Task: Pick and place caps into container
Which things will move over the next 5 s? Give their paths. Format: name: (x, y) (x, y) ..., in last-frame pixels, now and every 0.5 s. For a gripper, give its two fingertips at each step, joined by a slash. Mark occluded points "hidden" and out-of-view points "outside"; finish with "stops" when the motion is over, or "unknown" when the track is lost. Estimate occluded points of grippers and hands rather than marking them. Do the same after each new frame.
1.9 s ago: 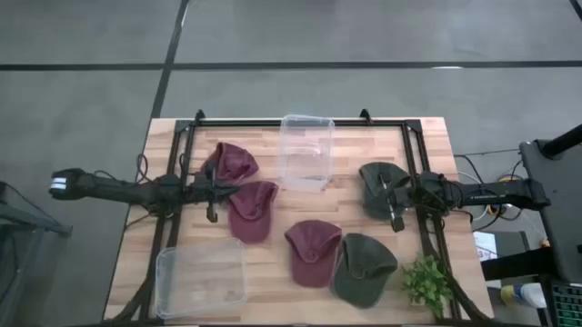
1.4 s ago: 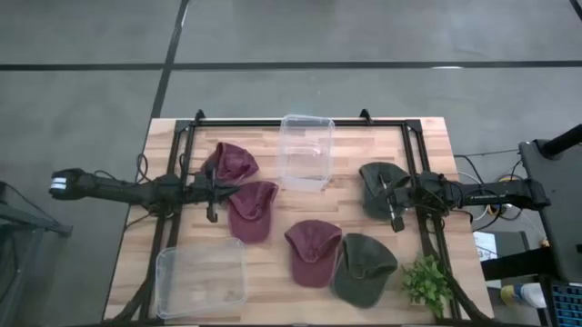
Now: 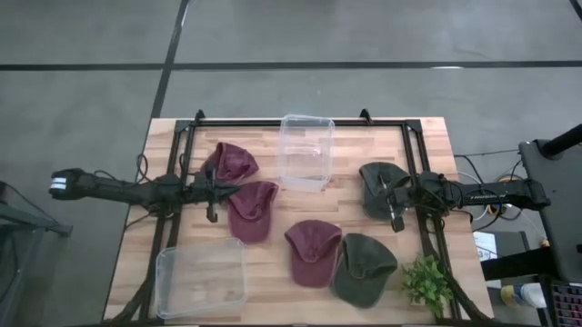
robot's right gripper: (362, 207)/(362, 206) (364, 204)/(364, 204) (365, 210)/(365, 210) (356, 204)/(355, 203) (354, 206)/(356, 203) (382, 204)/(389, 200) (397, 204)/(404, 200) (400, 208)/(408, 203) (402, 215)/(412, 209) (399, 214)/(410, 208) (401, 220)/(410, 213)

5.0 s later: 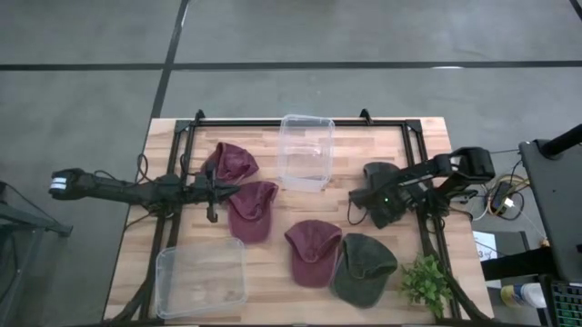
dark green cap: (387, 190) (367, 190) (360, 189) (360, 189) (357, 188) (355, 189) (354, 190) stops
robot's right gripper: (401, 220)/(410, 213) (369, 219)/(377, 213) (367, 209)/(377, 205) (376, 209)/(387, 204) (369, 205)/(379, 200) (370, 205)/(380, 202) (367, 204)/(374, 201) (369, 201)/(369, 201) (370, 200)/(370, 200) (366, 210)/(374, 208) (361, 209)/(371, 206)

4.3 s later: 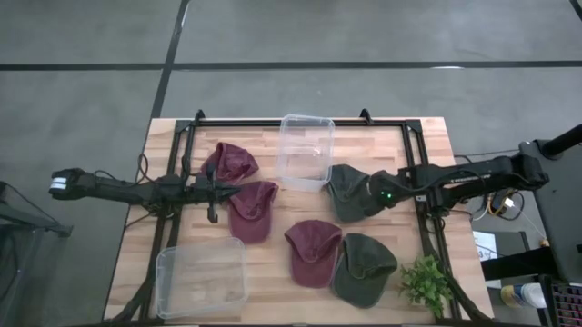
dark green cap: (351, 193) (350, 193) (350, 193) (351, 193) (360, 189) (362, 169) (353, 140) (321, 127) (304, 129) (301, 136) (299, 142)
robot's right gripper: (371, 207)/(374, 206) (366, 209)/(377, 206) (360, 206)/(369, 203) (365, 204)/(365, 204) (385, 201)/(385, 201) (387, 180)/(387, 180) (375, 157)/(375, 157) (338, 148)/(338, 148) (322, 149)/(322, 149) stops

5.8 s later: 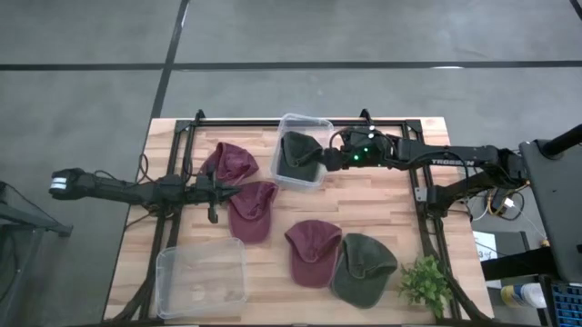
dark green cap: (363, 270) (363, 270) (363, 270) (363, 270) (363, 270) (363, 270) (363, 270) (363, 270) (362, 271) (364, 269) (367, 252)
robot's right gripper: (315, 160)/(322, 159) (320, 199)/(325, 197) (325, 222)/(328, 217) (341, 248)/(344, 242) (358, 236)/(363, 229) (366, 237)/(372, 231) (361, 238)/(367, 232) (356, 238)/(362, 232) (352, 245)/(357, 240) (355, 241)/(355, 240) (361, 222)/(361, 222)

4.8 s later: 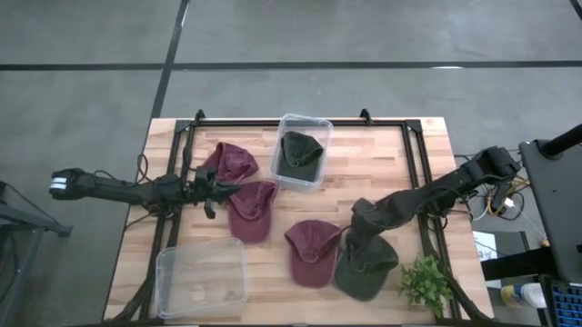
dark green cap: (366, 264) (369, 233) (368, 204) (358, 187) (357, 174) (357, 169) (353, 167) (349, 167) (345, 170) (322, 154) (308, 136)
robot's left gripper: (240, 188)/(240, 188) (238, 184)/(238, 185) (240, 177)/(240, 182) (259, 173)/(260, 178) (291, 174)/(292, 179) (309, 176)/(309, 182) (316, 171)/(317, 177) (316, 170)/(317, 175) (312, 169)/(313, 170) (290, 156)/(290, 156) (280, 140)/(280, 140)
robot's right gripper: (361, 231)/(361, 231) (362, 210)/(362, 210) (359, 191)/(359, 191) (356, 169)/(356, 169) (357, 161)/(357, 161) (357, 153)/(357, 153) (354, 150)/(354, 150) (349, 151)/(349, 151) (346, 152)/(346, 152) (345, 146)/(348, 141) (344, 142)/(353, 129)

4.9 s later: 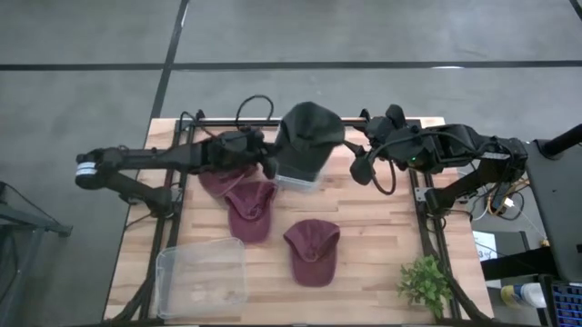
dark green cap: (308, 136) (305, 135) (303, 139) (302, 148) (302, 153) stops
maroon cap: (313, 253) (313, 253) (313, 253) (313, 253) (313, 253) (313, 253) (313, 253) (313, 253) (313, 253) (311, 256) (305, 269)
robot's left gripper: (281, 144)/(281, 144) (282, 142)/(282, 142) (282, 145)/(283, 146) (283, 153)/(287, 155) (282, 155)/(286, 158) (287, 166)/(291, 171) (289, 183)/(292, 190) stops
robot's right gripper: (344, 142)/(353, 128) (341, 146)/(350, 132) (339, 151)/(347, 137) (338, 155)/(346, 141) (337, 160)/(345, 147) (334, 189)/(340, 176) (342, 219)/(348, 209) (340, 244)/(347, 236) (332, 258)/(338, 251) (326, 265)/(330, 258) (324, 259)/(324, 258)

